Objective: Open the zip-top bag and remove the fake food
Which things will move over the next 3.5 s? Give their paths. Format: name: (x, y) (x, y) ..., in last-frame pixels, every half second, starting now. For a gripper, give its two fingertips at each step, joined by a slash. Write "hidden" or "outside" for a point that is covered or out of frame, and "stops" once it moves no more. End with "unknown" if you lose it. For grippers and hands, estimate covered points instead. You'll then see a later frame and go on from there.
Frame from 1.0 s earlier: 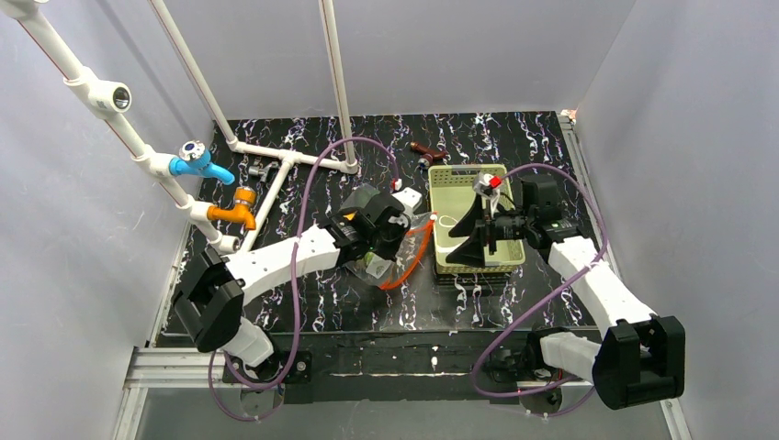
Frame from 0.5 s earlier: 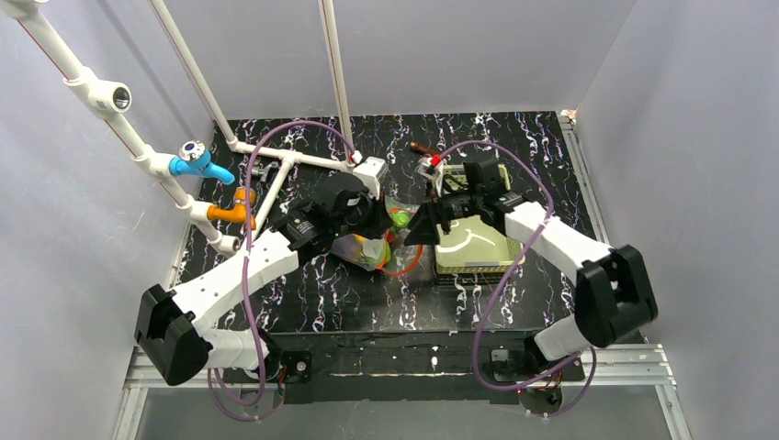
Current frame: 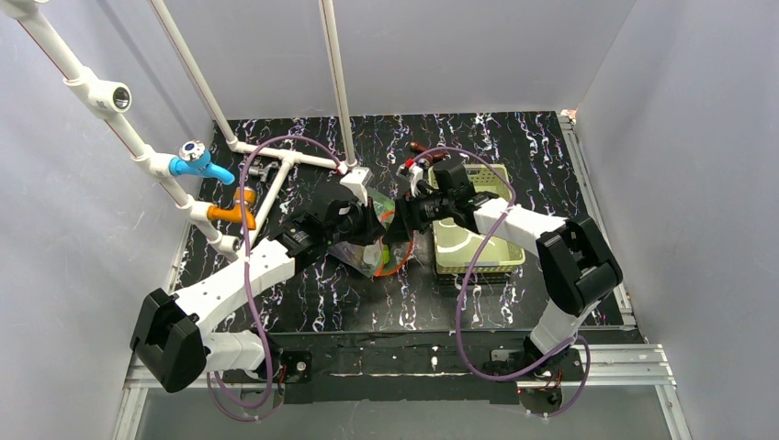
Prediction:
green fake fruit: (383, 253) hidden hidden hidden hidden hidden hidden (435, 224)
robot's left gripper: (386, 229)/(386, 229) (385, 231)/(385, 231) (359, 239)/(370, 243) (350, 241)/(351, 241) (362, 244)/(362, 244) (354, 241)/(356, 241) (351, 238)/(367, 241) (349, 236)/(377, 243)
robot's right gripper: (382, 240)/(393, 231) (376, 246)/(385, 241) (375, 246)/(387, 241) (372, 243)/(383, 238) (365, 253)/(378, 247) (375, 250)/(384, 244) (391, 245)/(401, 233) (419, 236)/(428, 224)

